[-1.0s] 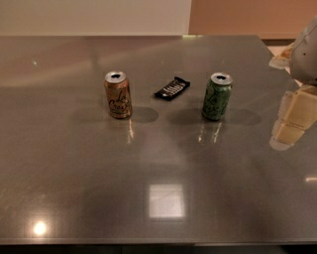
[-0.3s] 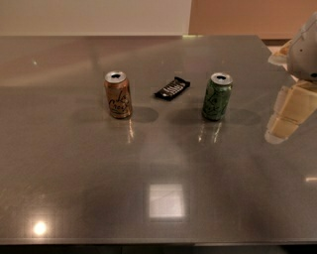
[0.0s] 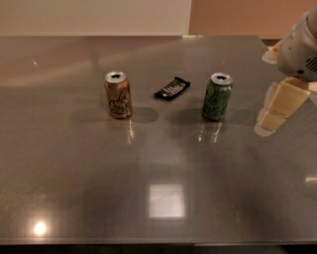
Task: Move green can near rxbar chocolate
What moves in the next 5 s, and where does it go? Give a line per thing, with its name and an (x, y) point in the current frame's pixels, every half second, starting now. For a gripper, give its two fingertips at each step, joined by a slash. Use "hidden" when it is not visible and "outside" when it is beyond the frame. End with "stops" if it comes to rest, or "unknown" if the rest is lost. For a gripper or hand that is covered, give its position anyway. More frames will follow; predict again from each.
green soda can: (217, 97) (217, 97) (217, 97) (217, 97) (217, 97) (217, 96) (215, 95) (207, 86) (199, 80) (197, 81) (195, 82)
robot gripper: (262, 132)/(264, 59) (245, 126)/(254, 61) (232, 120)/(245, 64) (225, 116)/(239, 67) (217, 112)/(234, 69) (213, 106)/(225, 77) (212, 98)/(218, 85) (203, 89)/(210, 76) (195, 83)/(202, 70) (193, 84)/(200, 71) (191, 85)/(198, 72)

